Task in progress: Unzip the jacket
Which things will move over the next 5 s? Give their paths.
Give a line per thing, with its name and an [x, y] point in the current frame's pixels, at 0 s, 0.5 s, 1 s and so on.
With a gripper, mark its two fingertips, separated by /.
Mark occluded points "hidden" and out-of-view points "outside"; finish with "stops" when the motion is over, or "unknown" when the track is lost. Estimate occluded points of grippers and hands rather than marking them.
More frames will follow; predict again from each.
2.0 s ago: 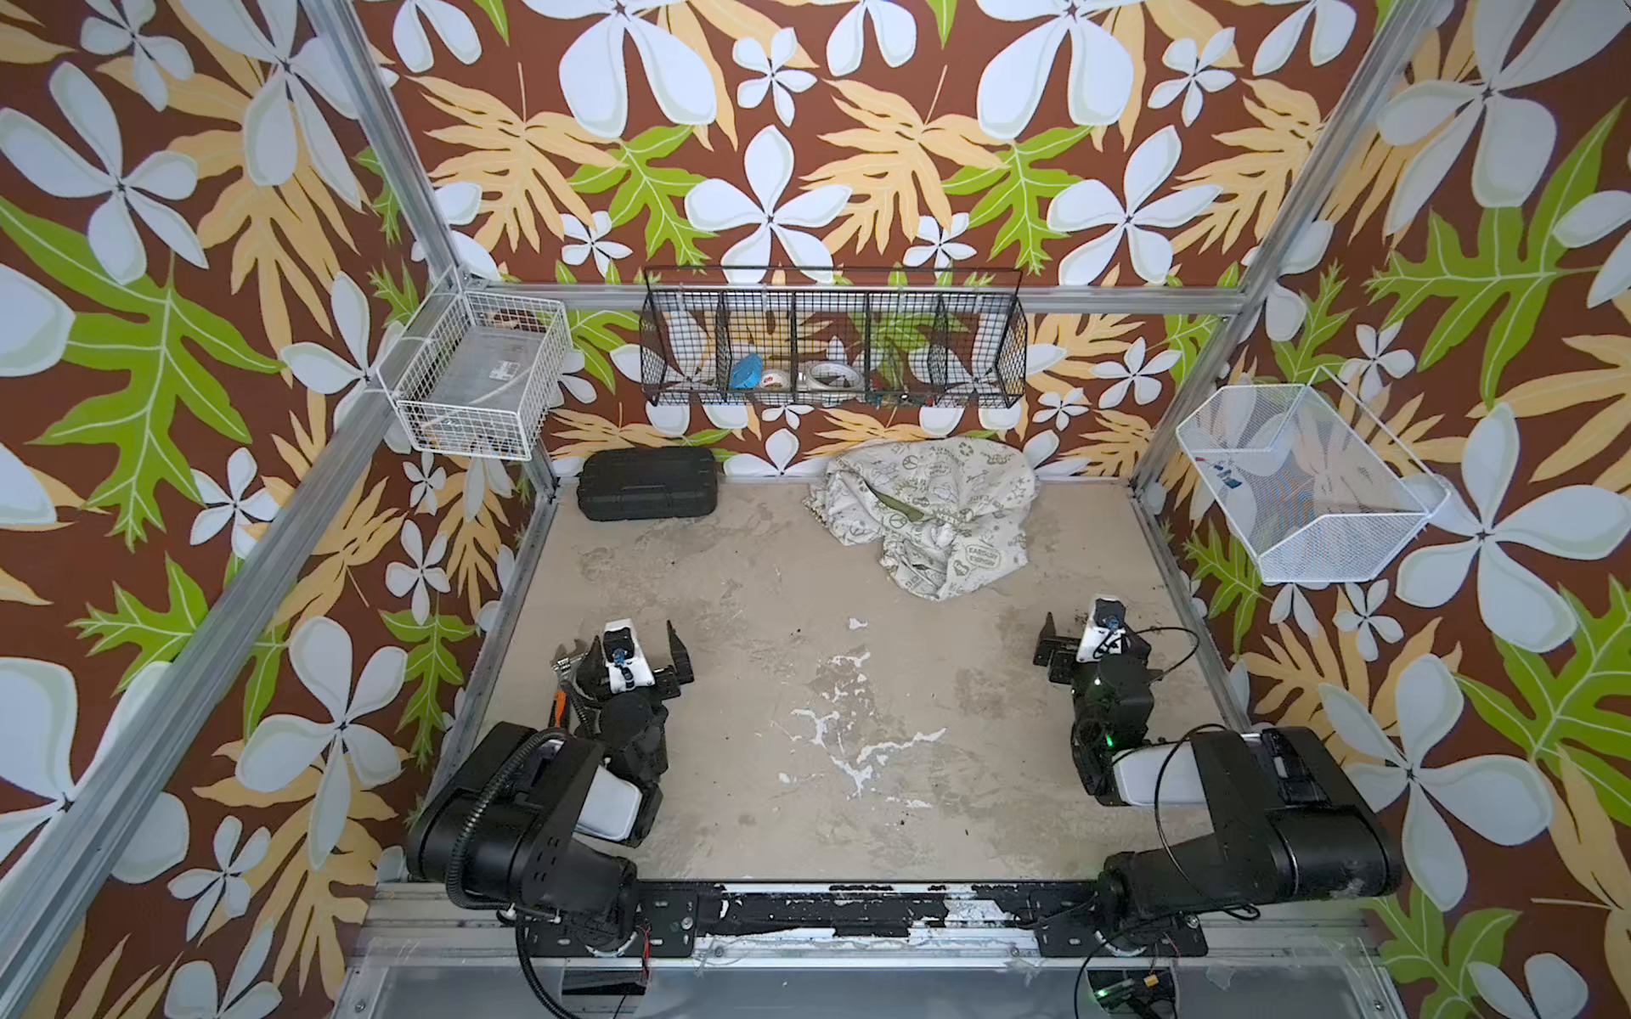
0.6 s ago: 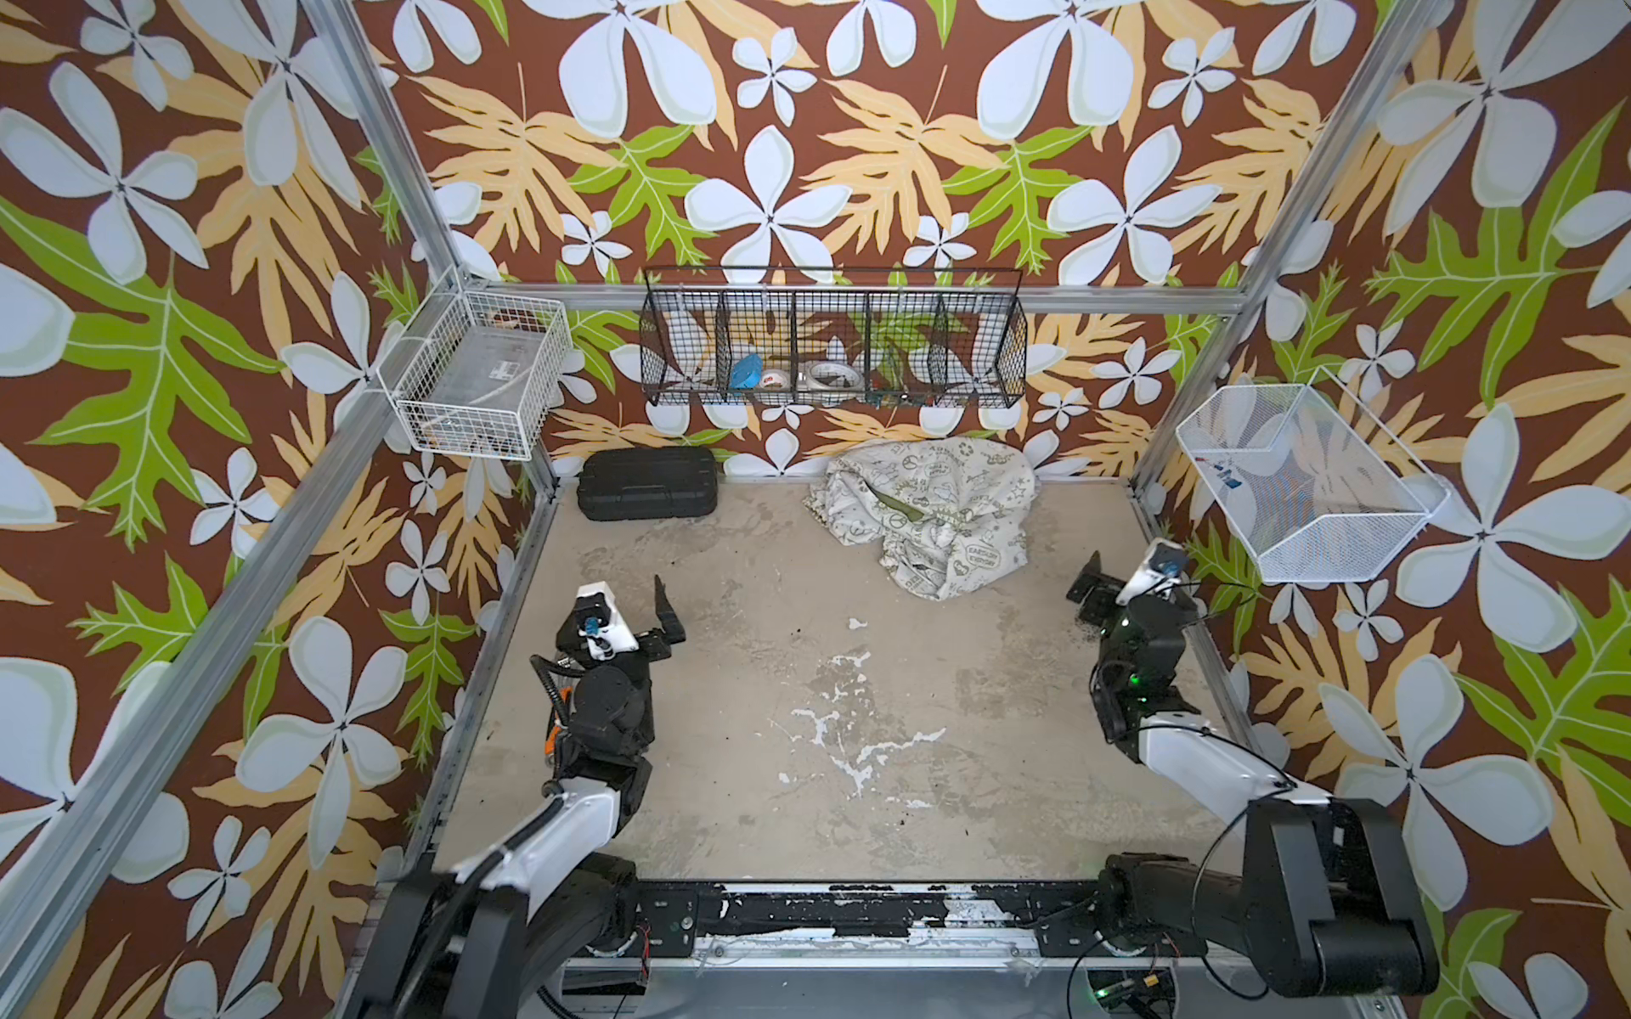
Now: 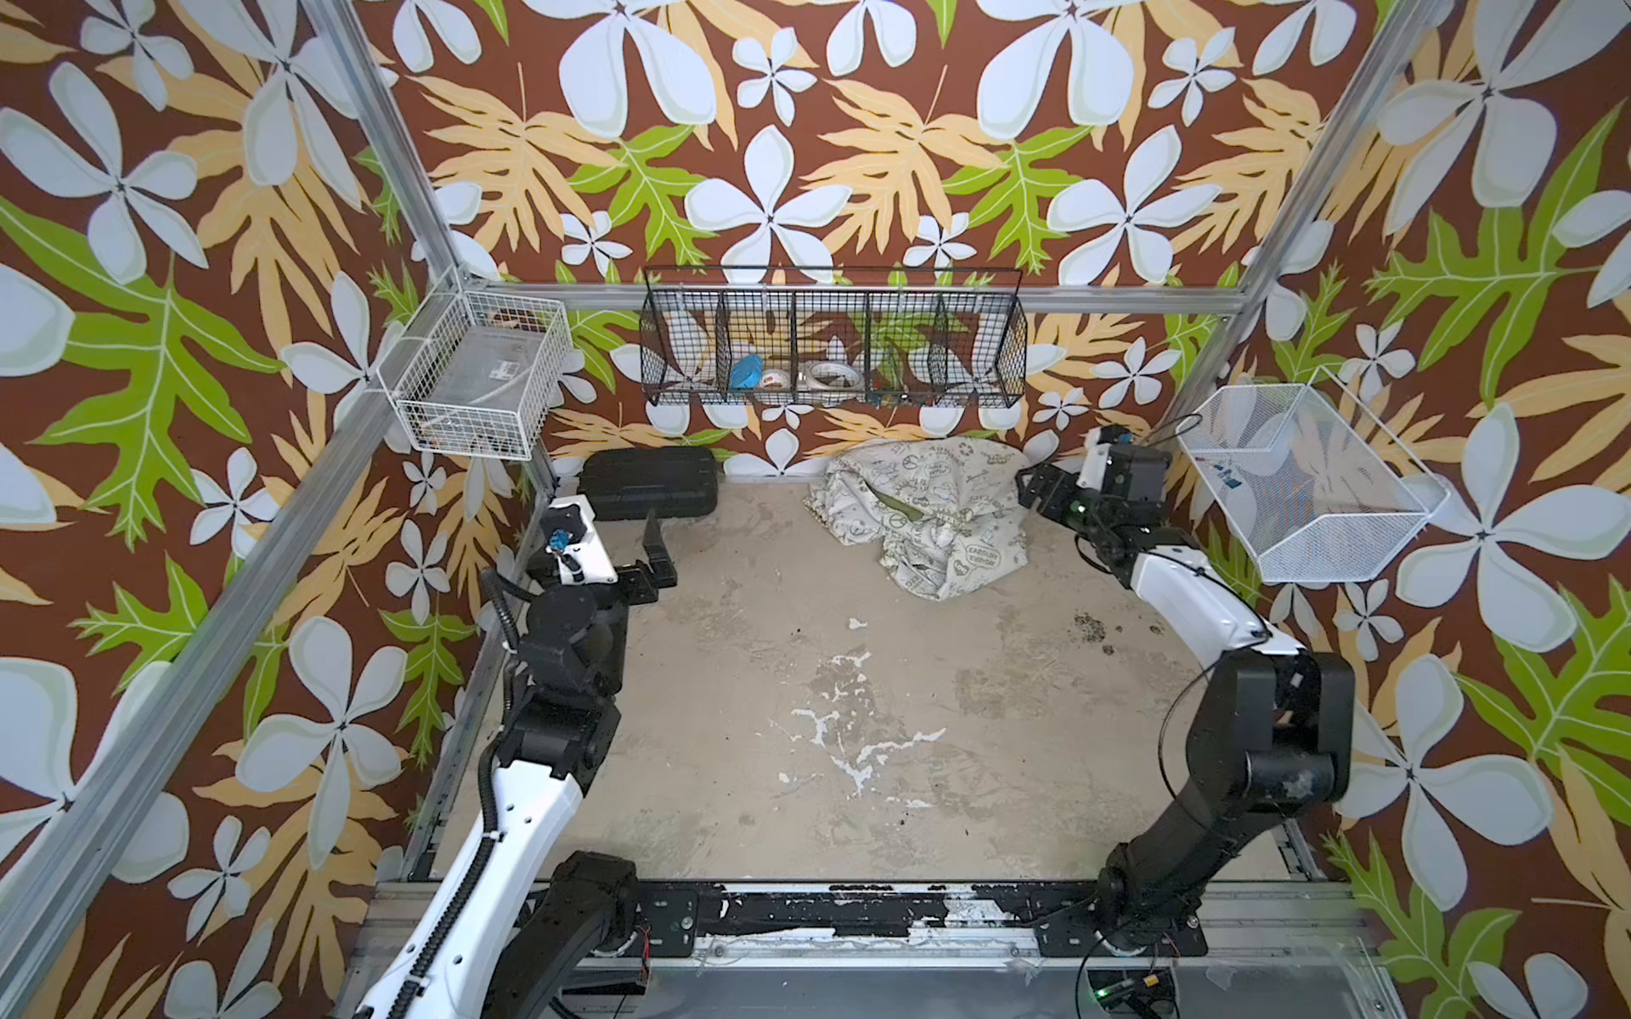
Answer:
white and green patterned jacket: [933, 509] [933, 509] [930, 512] [925, 522] [965, 619] [981, 657] stops
left gripper: [563, 522]/[652, 509] [711, 527]/[739, 517] [747, 551]/[770, 548] [785, 563]/[808, 563] [849, 598]/[884, 614] [932, 603]/[956, 621] [972, 592]/[986, 608] [968, 580]/[976, 606] [848, 568]/[861, 598] [842, 597]/[854, 630] [853, 593]/[866, 629]
right gripper: [1017, 476]/[1050, 459] [971, 520]/[994, 497] [957, 544]/[968, 530] [981, 545]/[989, 530] [1005, 591]/[1033, 568] [1030, 621]/[1064, 594] [1045, 613]/[1079, 588] [1035, 606]/[1068, 580] [968, 533]/[992, 502] [895, 541]/[899, 509] [922, 531]/[923, 517]

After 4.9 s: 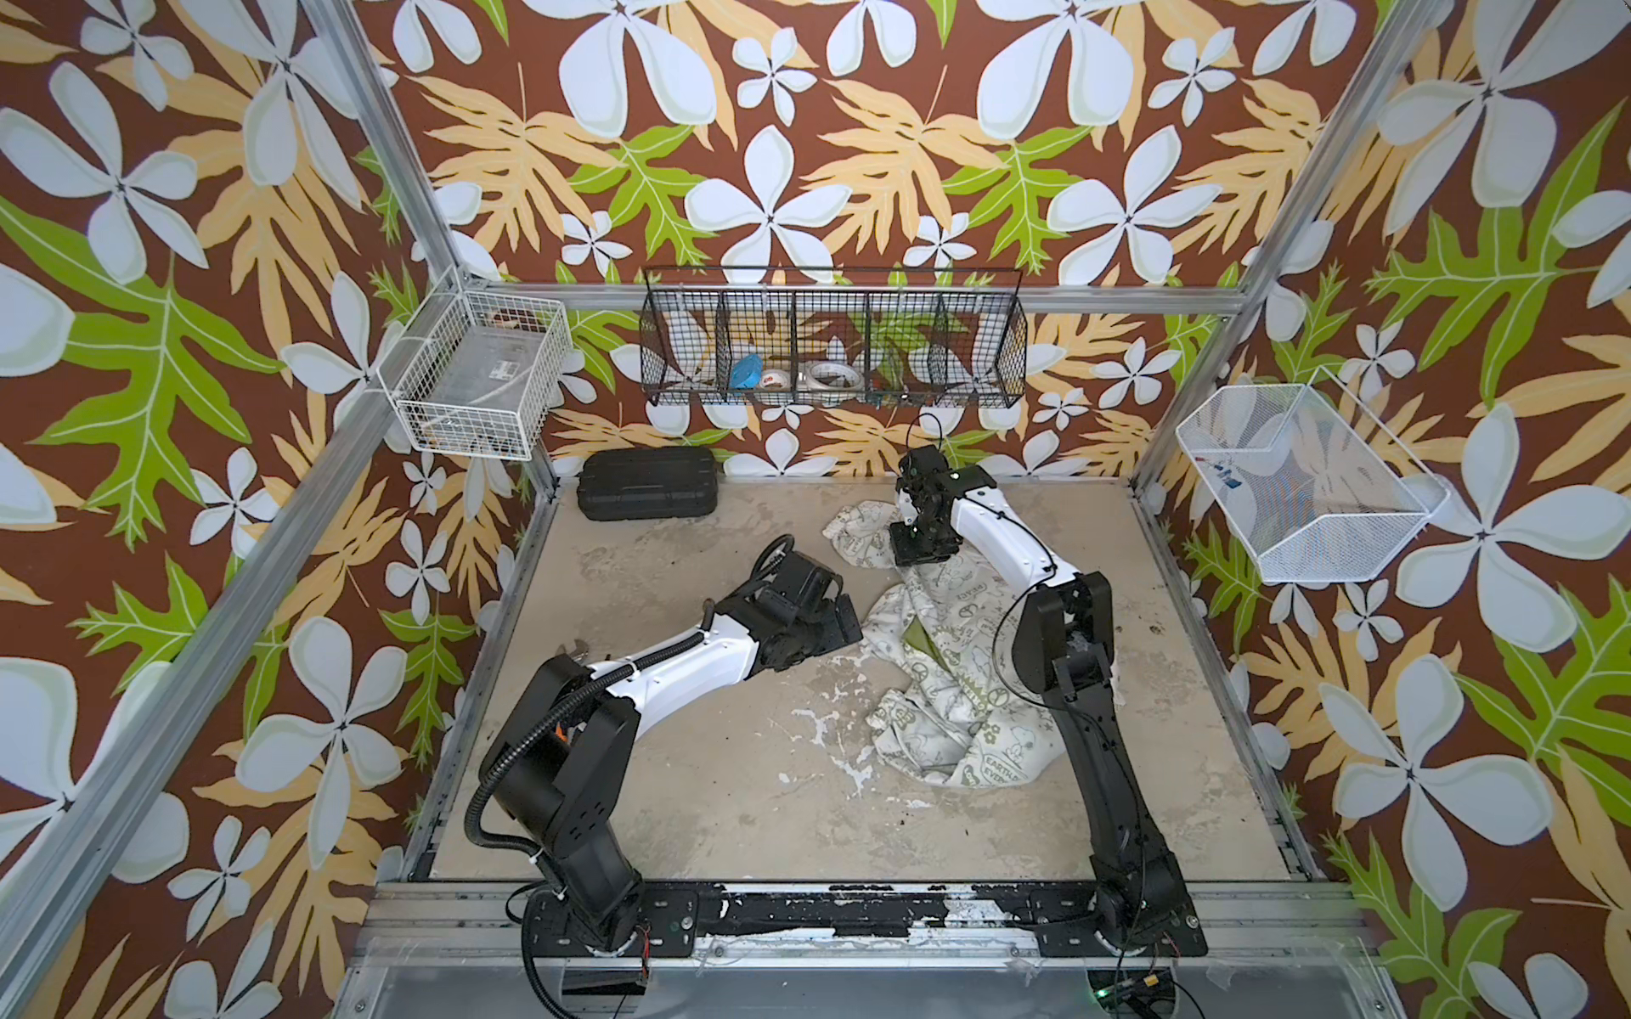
white and green patterned jacket: [981, 657] [989, 652] [1007, 647] [1004, 706] [990, 692] [884, 603] [784, 620] [785, 647] [785, 647] [793, 636] [849, 554]
left gripper: [849, 601]/[861, 637] [864, 571]/[879, 606] [882, 573]/[894, 611] [943, 617]/[950, 652] [930, 578]/[934, 591] [862, 405]/[862, 419] [888, 477]/[883, 487] [889, 544]/[883, 554] [899, 538]/[893, 548] [889, 537]/[885, 553] [827, 535]/[870, 555]
right gripper: [897, 553]/[897, 538] [991, 471]/[994, 459] [1098, 581]/[1106, 563] [1093, 682]/[1151, 670] [1056, 597]/[1091, 567] [1021, 573]/[1053, 547] [979, 478]/[1017, 466] [923, 593]/[950, 525] [906, 599]/[924, 530] [900, 541]/[915, 507] [1021, 335]/[1030, 318]

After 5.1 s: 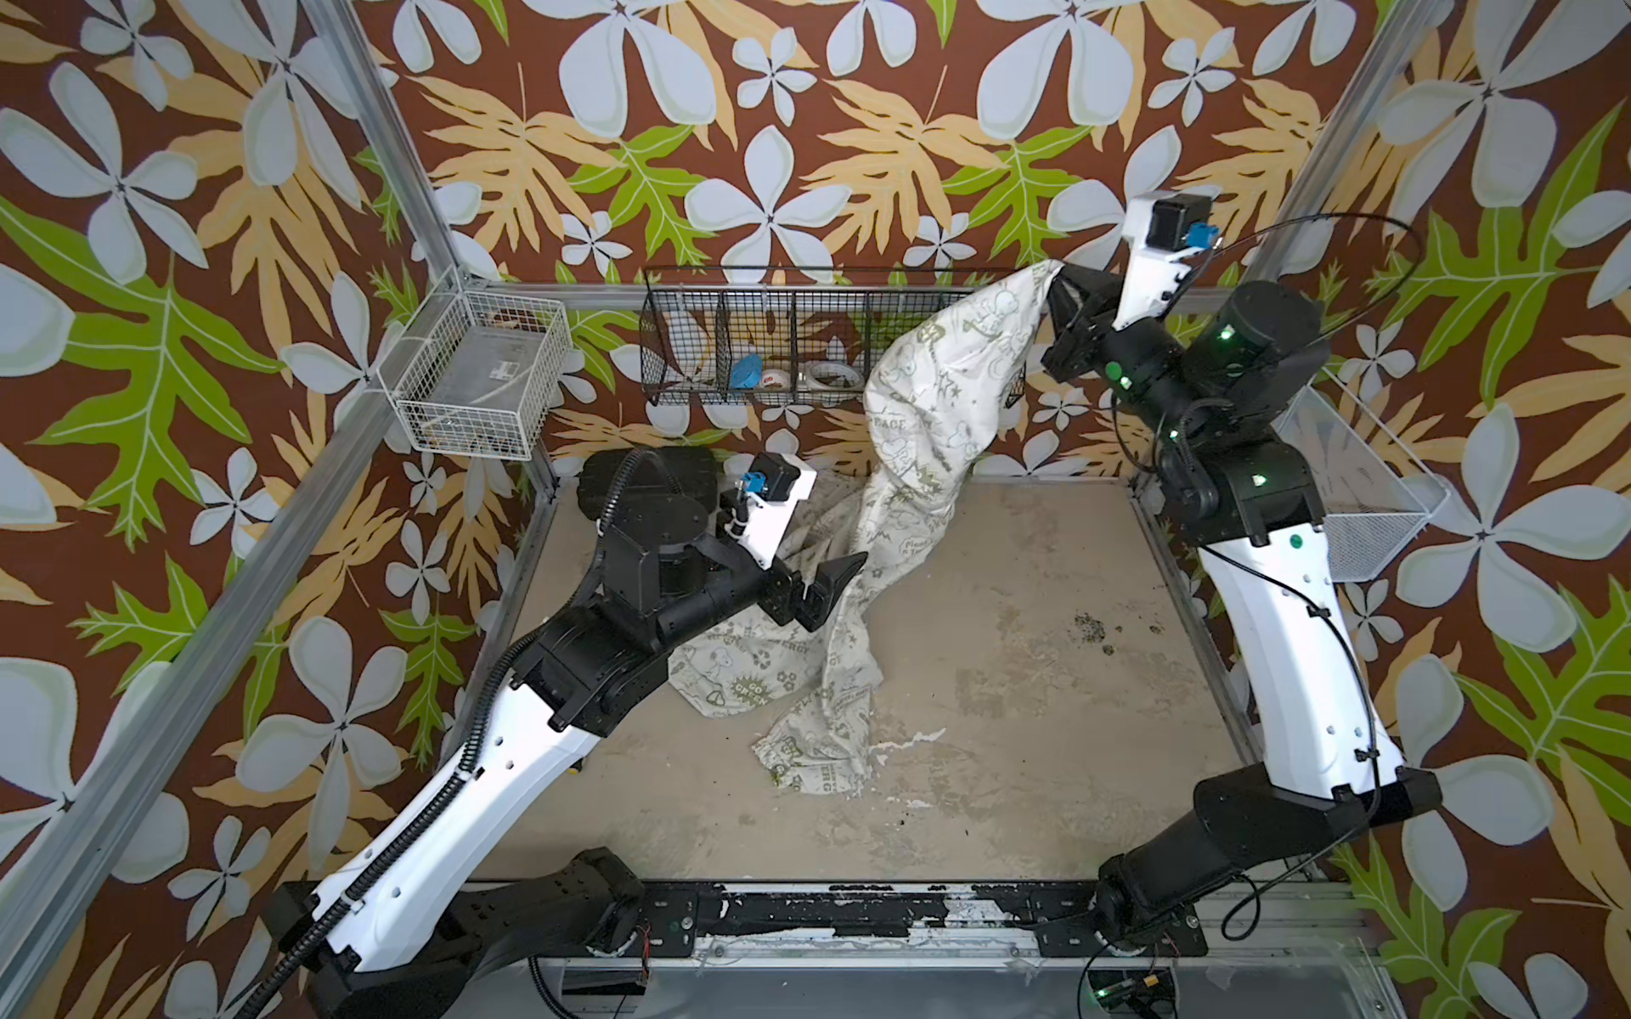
white and green patterned jacket: [864, 532] [935, 540] [942, 546] [943, 548] [959, 513] [995, 503] [1034, 502] [1046, 558] [994, 620] [1007, 625] [1002, 605]
left gripper: [810, 535]/[866, 555] [847, 597]/[896, 608] [906, 639]/[952, 649] [950, 641]/[982, 651] [866, 568]/[880, 578] [865, 479]/[874, 489] [891, 390]/[900, 400] [903, 442]/[921, 445] [765, 573]/[807, 565] [974, 699]/[993, 715] [1011, 670]/[1016, 687]
right gripper: [1052, 280]/[1060, 267] [1102, 253]/[1112, 241] [1110, 257]/[1120, 244] [1113, 257]/[1123, 245] [1148, 257]/[1158, 245] [1271, 256]/[1281, 243] [1414, 255]/[1424, 240] [1350, 256]/[1360, 240] [1139, 365]/[1150, 347] [1165, 434]/[1177, 416] [1174, 476]/[1186, 459]

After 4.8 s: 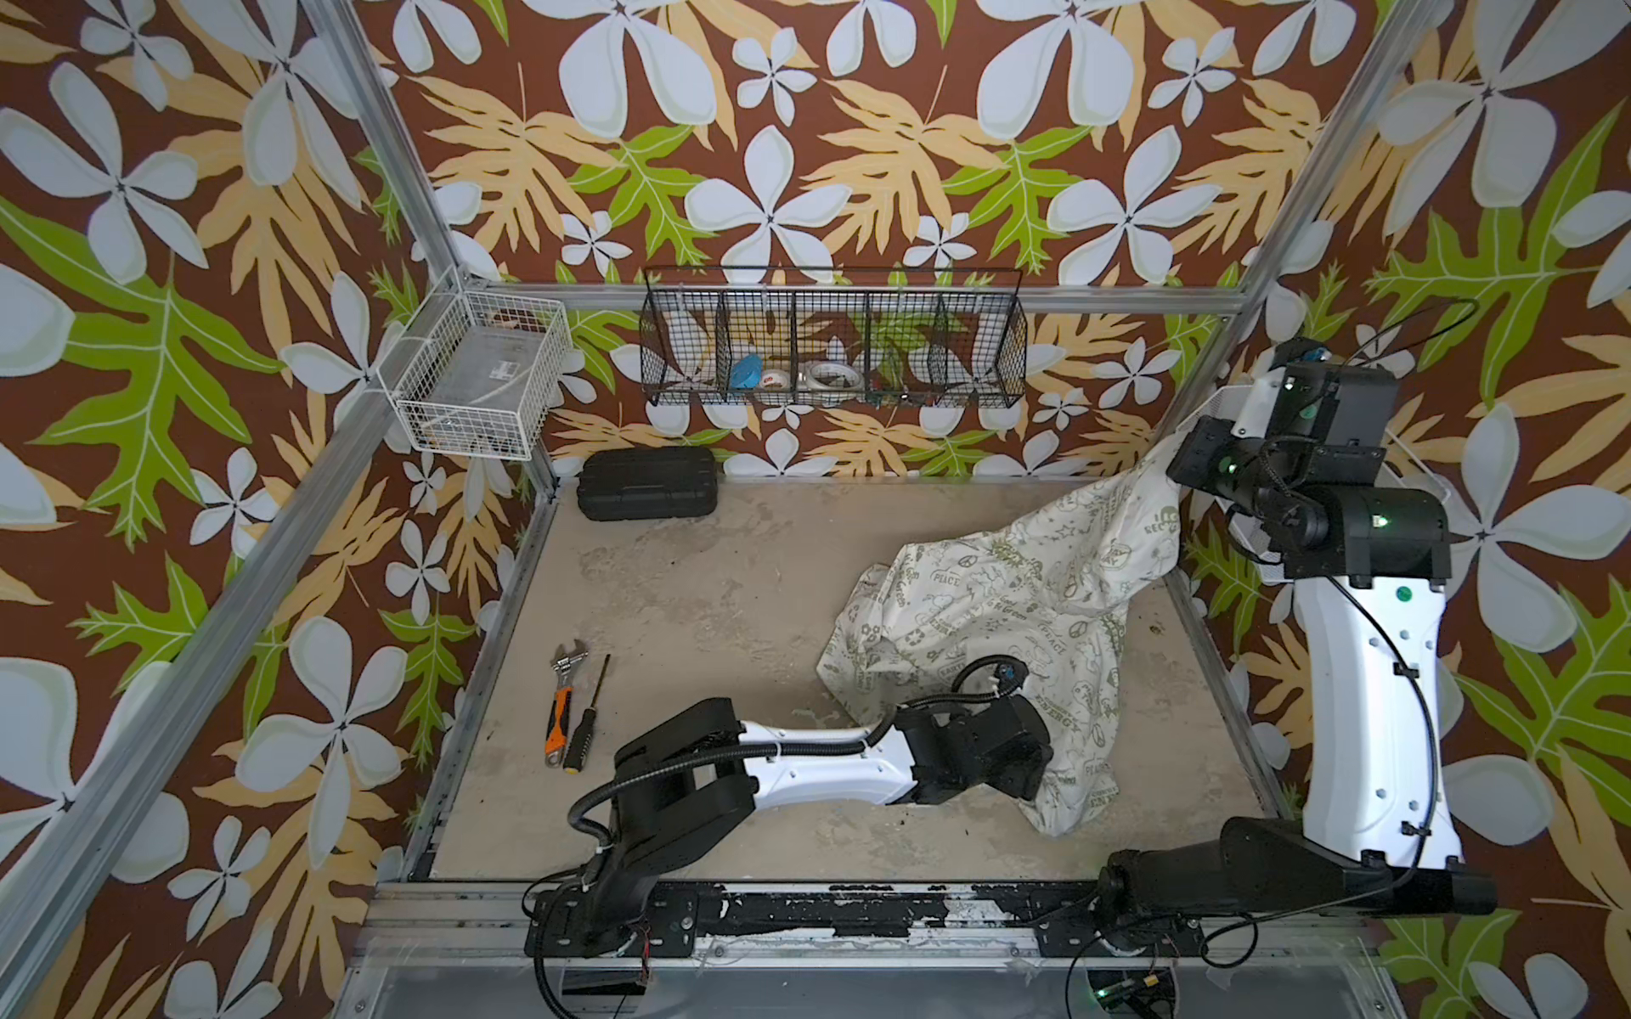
white and green patterned jacket: [1009, 627] [991, 573] [987, 568] [991, 557] [1002, 545] [1004, 539] [1010, 522] [1002, 552] [1010, 654] [960, 717] [896, 708]
left gripper: [1040, 752]/[1042, 772] [968, 548]/[976, 560] [919, 629]/[936, 646] [906, 676]/[929, 696] [929, 678]/[947, 694] [895, 659]/[906, 669] [798, 578]/[810, 588] [688, 518]/[701, 529] [710, 560]/[722, 572] [767, 604]/[777, 615] [742, 544]/[752, 554]
right gripper: [1170, 469]/[1182, 451] [1180, 487]/[1190, 471] [1164, 464]/[1174, 451] [1178, 433]/[1189, 420] [1214, 403]/[1227, 390] [1248, 379]/[1261, 366] [1346, 314]/[1358, 301] [1404, 275]/[1417, 262] [1343, 311]/[1361, 296] [1123, 409]/[1136, 395] [976, 469]/[986, 454]

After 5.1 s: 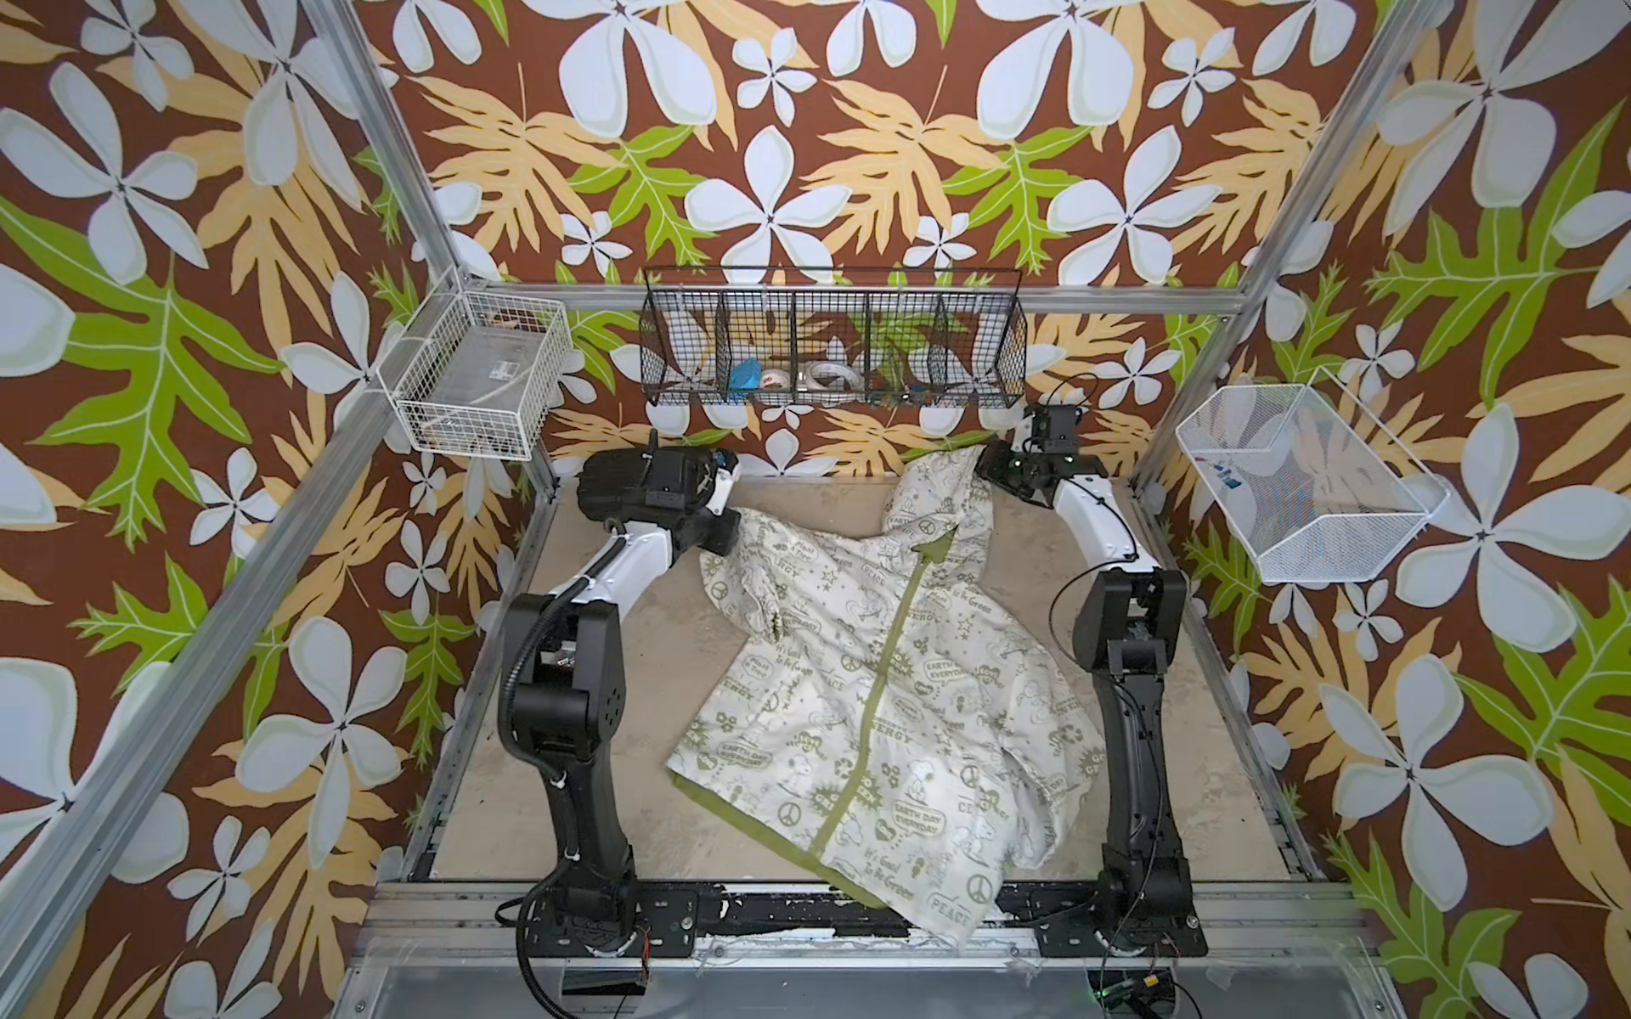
white and green patterned jacket: [887, 698] [859, 685] stops
left gripper: [729, 515]/[739, 525] [719, 532]/[742, 545] [704, 556]/[727, 561] [693, 576]/[719, 576] [696, 586]/[719, 583] [696, 586]/[719, 583] [689, 590]/[712, 586] [690, 580]/[713, 577] stops
right gripper: [976, 466]/[986, 451] [1024, 466]/[1052, 438] [1033, 624]/[1067, 591] [1043, 742]/[1081, 706] [1093, 632]/[1119, 596] [1058, 665]/[1081, 624] [1033, 759]/[1065, 719] [1058, 681]/[1083, 645] [992, 601]/[1001, 570] [1033, 601]/[1050, 567] [1072, 617]/[1088, 590]

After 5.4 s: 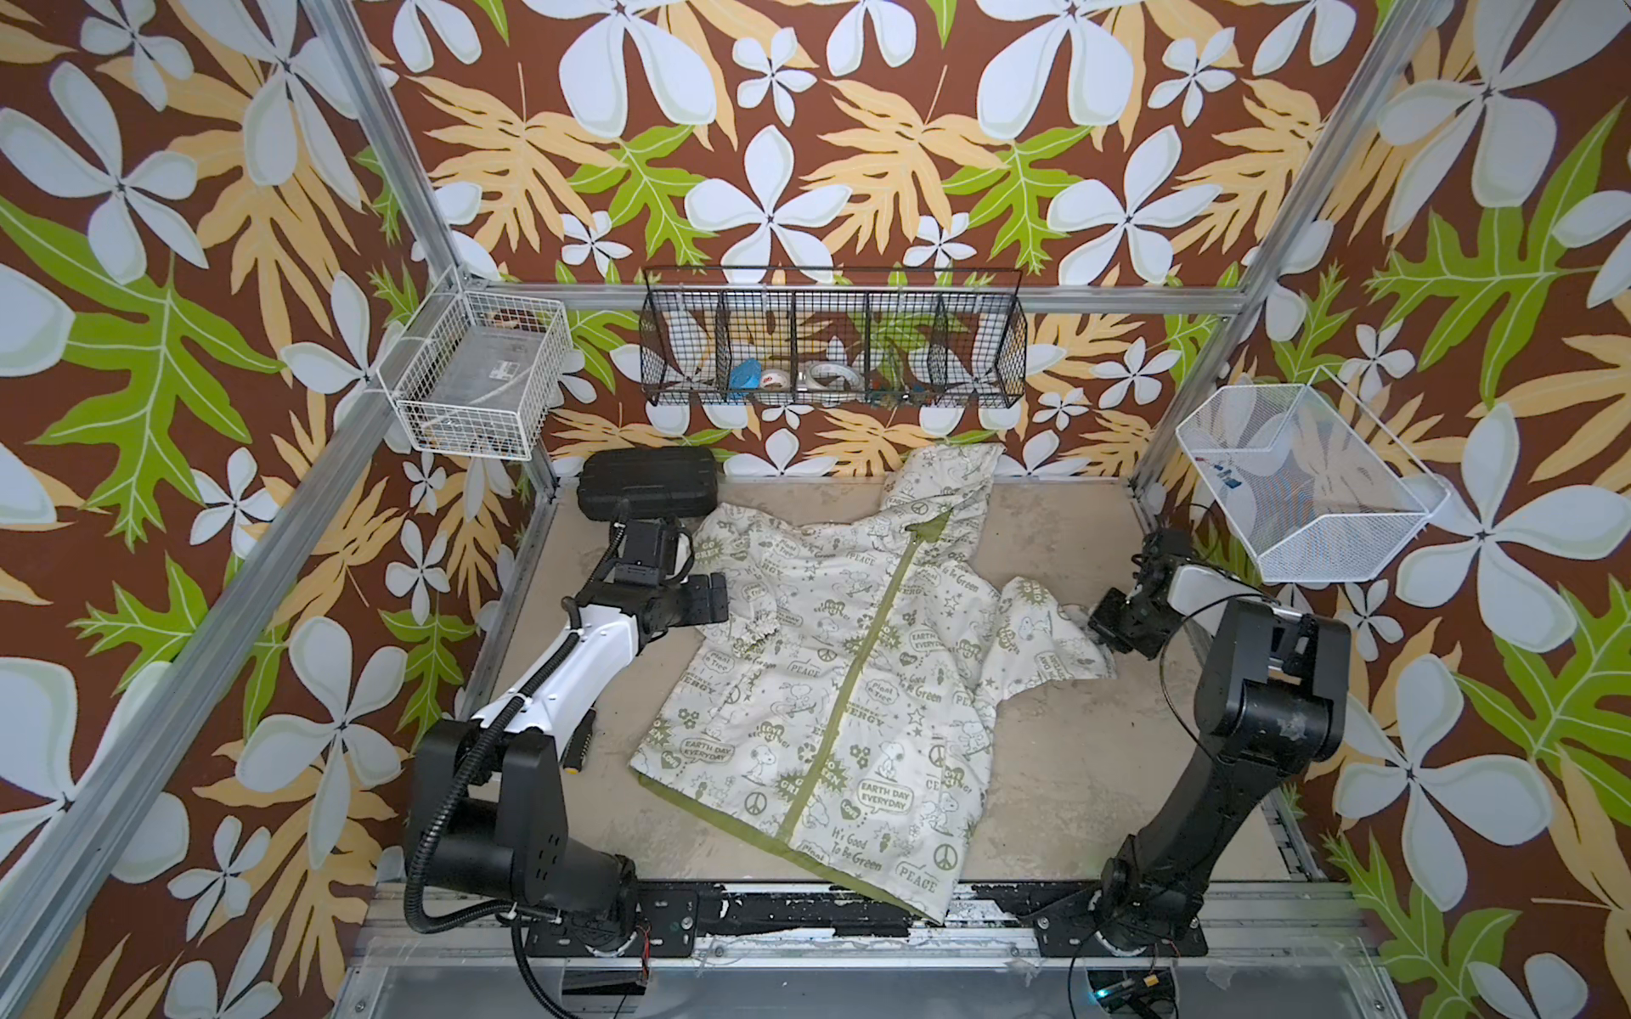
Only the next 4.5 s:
white and green patterned jacket: [854, 680] [871, 682] [877, 683] [877, 683] [877, 683] [872, 680] [872, 680] [872, 680] [872, 680] [894, 671]
left gripper: [698, 576]/[724, 576] [698, 567]/[724, 565] [703, 566]/[729, 563] [767, 573]/[790, 578] [767, 604]/[777, 609] [647, 563]/[660, 560] [674, 594]/[690, 592] [700, 626]/[721, 623] [716, 645]/[738, 642] [720, 643]/[739, 641]
right gripper: [1091, 629]/[1101, 614] [1164, 667]/[1174, 655] [1070, 624]/[1101, 594] [996, 619]/[1027, 588] [986, 632]/[1017, 601] [984, 645]/[1014, 611] [977, 678]/[1005, 641] [970, 711]/[997, 670] [970, 748]/[990, 712] [1010, 731]/[1020, 709]

